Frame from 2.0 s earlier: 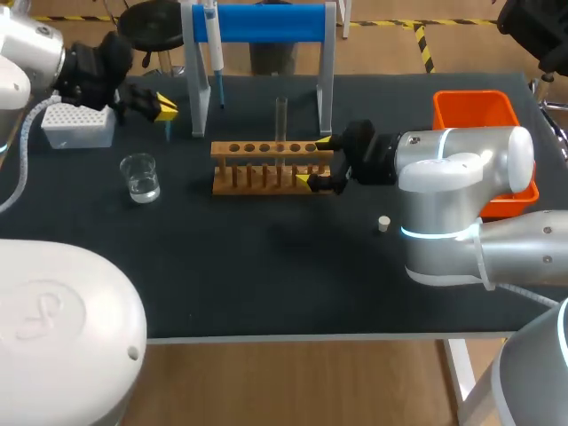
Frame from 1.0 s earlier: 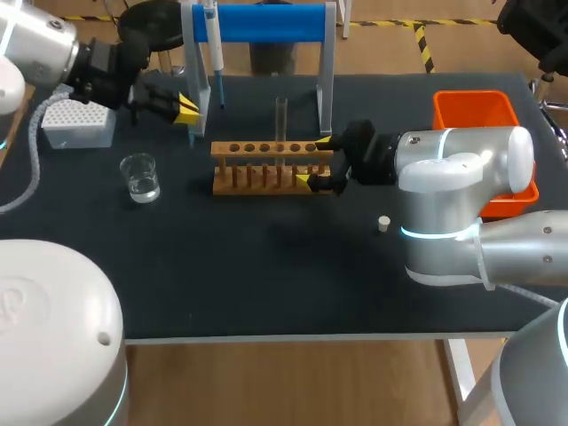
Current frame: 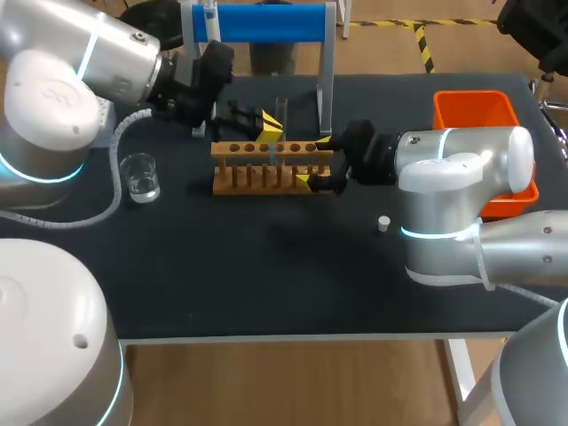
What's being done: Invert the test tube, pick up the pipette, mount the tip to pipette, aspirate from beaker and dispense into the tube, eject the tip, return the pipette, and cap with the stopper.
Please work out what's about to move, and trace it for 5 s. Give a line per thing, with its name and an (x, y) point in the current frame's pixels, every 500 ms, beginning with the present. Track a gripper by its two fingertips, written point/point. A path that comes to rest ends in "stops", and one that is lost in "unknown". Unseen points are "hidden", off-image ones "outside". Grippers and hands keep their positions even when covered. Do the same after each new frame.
translucent blue pipette tip: (272, 144) (275, 145) (276, 145) (276, 145) (277, 145) (285, 152) (291, 157) stops
robot's left gripper: (281, 131)/(281, 133) (285, 132)/(285, 134) (285, 132)/(286, 134) (285, 132)/(286, 134) (285, 132)/(286, 134) (295, 140)/(295, 142) (303, 143)/(303, 146) stops
robot's right gripper: (296, 177)/(313, 148) (296, 177)/(313, 148) (309, 177)/(323, 145) (325, 169)/(332, 135) (334, 168)/(334, 133) (317, 172)/(315, 136) (312, 178)/(307, 141) (299, 181)/(293, 143) (285, 173)/(280, 146) (279, 166)/(275, 150) (276, 165)/(273, 152)

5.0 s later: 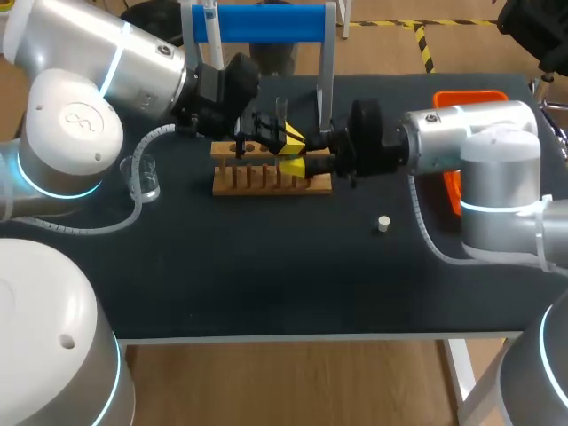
translucent blue pipette tip: (293, 158) (297, 160) (317, 165) (365, 176) (409, 189) (425, 196) stops
robot's left gripper: (303, 143)/(304, 146) (303, 142)/(304, 146) (302, 129)/(305, 160) (302, 126)/(305, 164) (302, 126)/(305, 164) (302, 126)/(305, 164) (302, 126)/(305, 164) (292, 115)/(299, 152) (227, 88)/(244, 123) (197, 75)/(227, 102) (187, 71)/(226, 89)
robot's right gripper: (276, 165)/(273, 152) (275, 162)/(275, 159) (295, 166)/(295, 164) (349, 180)/(349, 177) (393, 194)/(392, 191) (406, 199)/(405, 197) stops

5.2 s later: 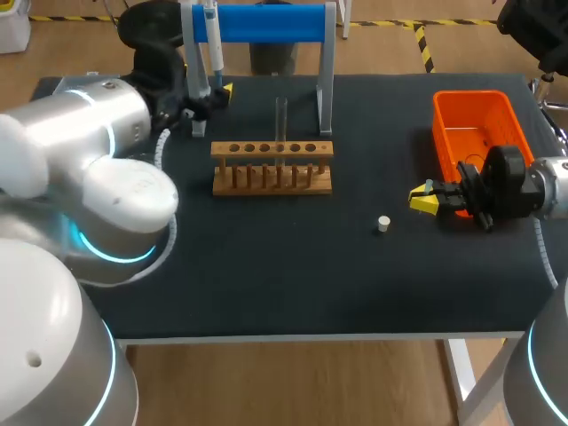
robot's left gripper: (189, 69)/(229, 85) (191, 56)/(233, 67) (188, 46)/(231, 53) (189, 36)/(232, 38) (194, 31)/(236, 31) (204, 28)/(229, 29) (205, 26)/(226, 26) stops

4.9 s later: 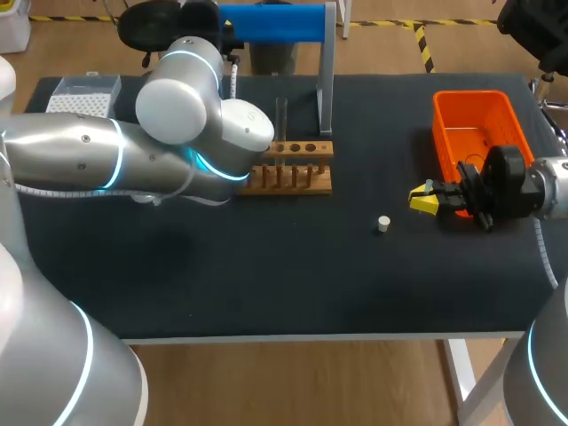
white and blue pipette: hidden hidden hidden hidden hidden (223, 27) (227, 31) (218, 30) (227, 33) (240, 49) (257, 62)
robot's left gripper: (204, 23)/(224, 23) (203, 23)/(224, 23) (208, 22)/(219, 23) (207, 3)/(219, 4) outside outside outside/(239, 1) outside/(232, 2) outside/(243, 4) (249, 18)/(252, 27) (268, 30)/(270, 39)

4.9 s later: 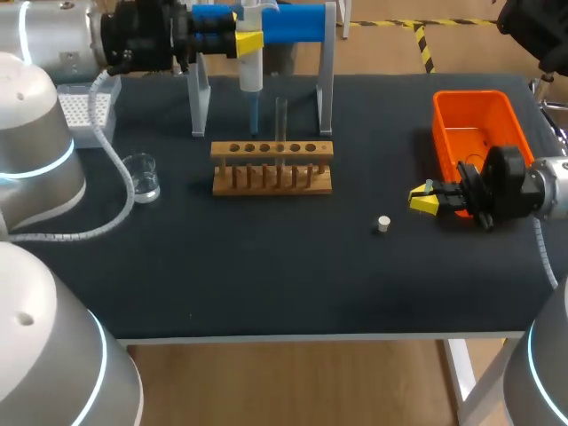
white and blue pipette: (251, 60) (281, 68) (303, 66) (310, 62) (310, 62) (310, 64) (309, 67) (308, 71) stops
robot's left gripper: (262, 26)/(264, 35) (297, 40)/(297, 49) (319, 34)/(320, 44) (327, 27)/(328, 38) (326, 28)/(327, 39) (326, 28)/(327, 39) (325, 27)/(326, 37) (322, 37)/(323, 48) stops

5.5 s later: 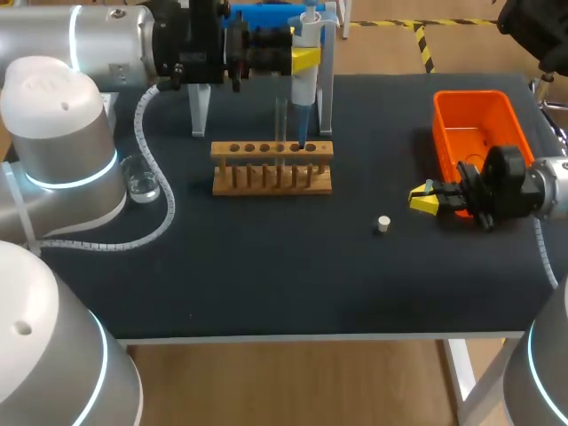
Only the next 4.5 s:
translucent blue pipette tip: (427, 199) (401, 195) (376, 191) (351, 187) (334, 179) (318, 172) (310, 171) (306, 174) stops
robot's right gripper: (408, 201)/(407, 199) (389, 208)/(388, 205) (355, 199)/(355, 196) (332, 189)/(332, 186) (314, 180)/(314, 177) (300, 173)/(299, 170) (291, 173)/(290, 171) (288, 176)/(287, 173) stops

